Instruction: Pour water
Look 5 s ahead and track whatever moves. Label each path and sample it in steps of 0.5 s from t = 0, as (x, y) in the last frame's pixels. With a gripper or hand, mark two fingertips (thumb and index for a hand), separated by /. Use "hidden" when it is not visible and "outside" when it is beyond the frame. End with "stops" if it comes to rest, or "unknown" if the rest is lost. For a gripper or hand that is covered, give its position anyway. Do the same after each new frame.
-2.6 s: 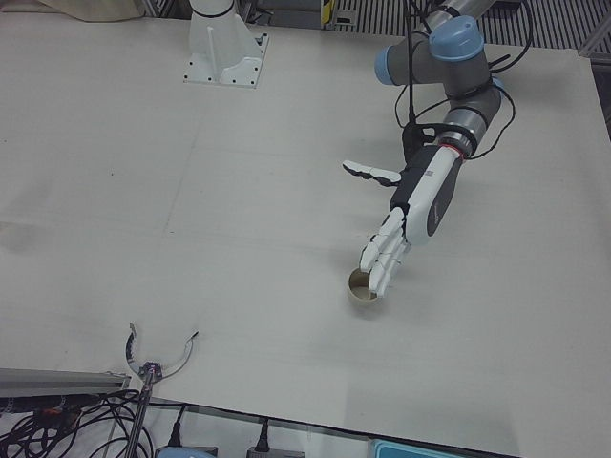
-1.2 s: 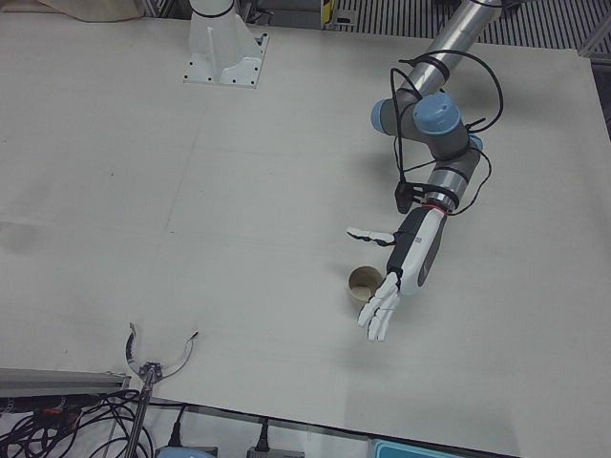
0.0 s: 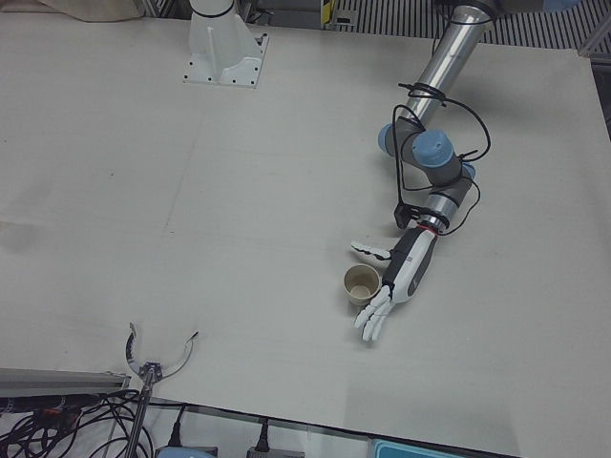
beige cup: (362, 284) (358, 286) (358, 283) (361, 275) (357, 259) (353, 244) (350, 230) (345, 225) (342, 222) (344, 226) (347, 230)
right robot hand: (351, 244)/(356, 325) (345, 253)/(351, 329) (343, 259)/(345, 320) (345, 257)/(337, 293) (346, 243)/(331, 275) (348, 229)/(325, 257) (349, 216)/(319, 241) (345, 211)/(315, 235) (342, 208)/(313, 231) (344, 211)/(316, 235) (346, 214)/(319, 239)
reacher claw gripper: (131, 323)/(198, 332) (131, 323)/(198, 332) (131, 323)/(198, 332) (131, 323)/(198, 332) (130, 323)/(197, 331) (129, 322)/(196, 330) (129, 322)/(195, 329) (128, 323)/(195, 331) (126, 324)/(194, 332) (121, 324)/(188, 329) (116, 324)/(182, 325)

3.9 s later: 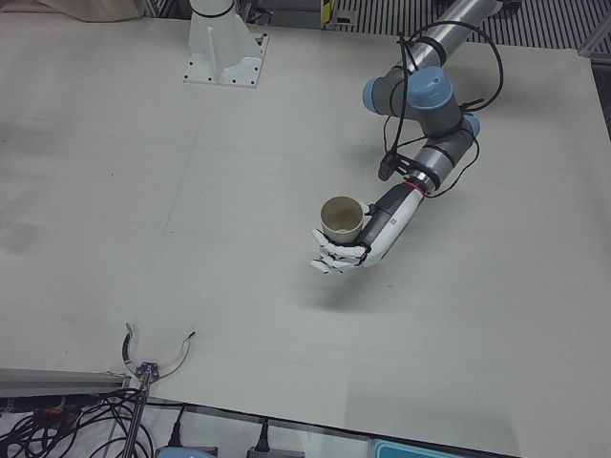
beige cup: (342, 221) (344, 225) (346, 229) (348, 231) (350, 230) (352, 231) (355, 233) stops
right robot hand: (342, 207)/(312, 231) (344, 211)/(315, 235) (346, 214)/(318, 239) (348, 216)/(321, 240) (349, 216)/(323, 240) (351, 216)/(325, 241) (354, 218)/(328, 243) stops
reacher claw gripper: (127, 323)/(195, 332) (122, 324)/(189, 329) (117, 324)/(182, 326) stops

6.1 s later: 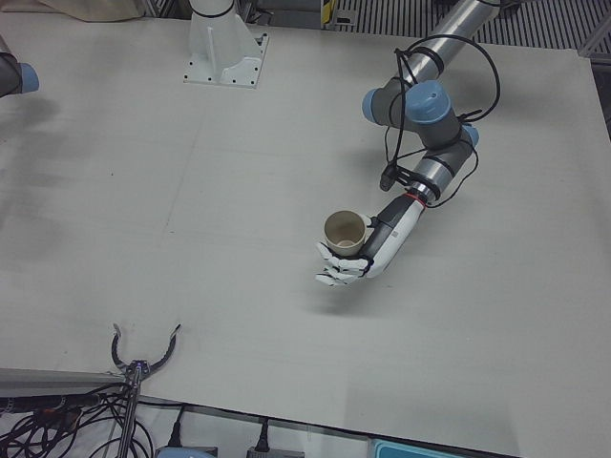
beige cup: (345, 234) (268, 209) (190, 185) (119, 162) (111, 154) (103, 145) (98, 131) (113, 139) (207, 188) (320, 245) (401, 263)
right robot hand: (344, 219)/(317, 244) (268, 195)/(242, 221) (192, 171)/(168, 197) (122, 148)/(99, 175) (114, 141)/(91, 167) (106, 133)/(83, 159) (101, 119)/(78, 144) (116, 126)/(92, 153) (208, 171)/(184, 200) (317, 224)/(296, 255) (389, 249)/(377, 275)

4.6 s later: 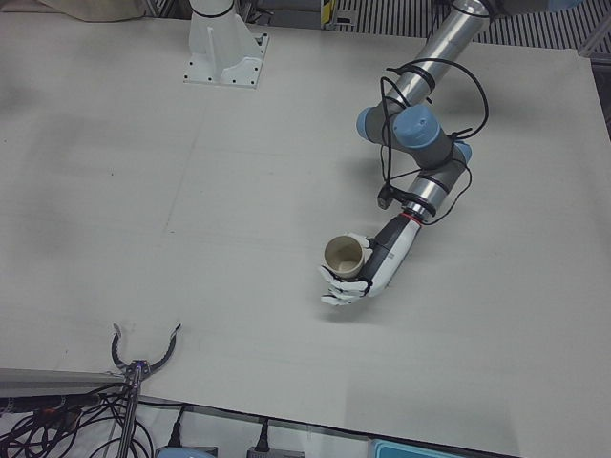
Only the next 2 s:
beige cup: (345, 258) (417, 265) (475, 271) (470, 276) (466, 281)
right robot hand: (341, 236)/(320, 267) (402, 252)/(392, 277) (452, 263)/(455, 289) (453, 252)/(479, 309) (454, 240)/(502, 329)

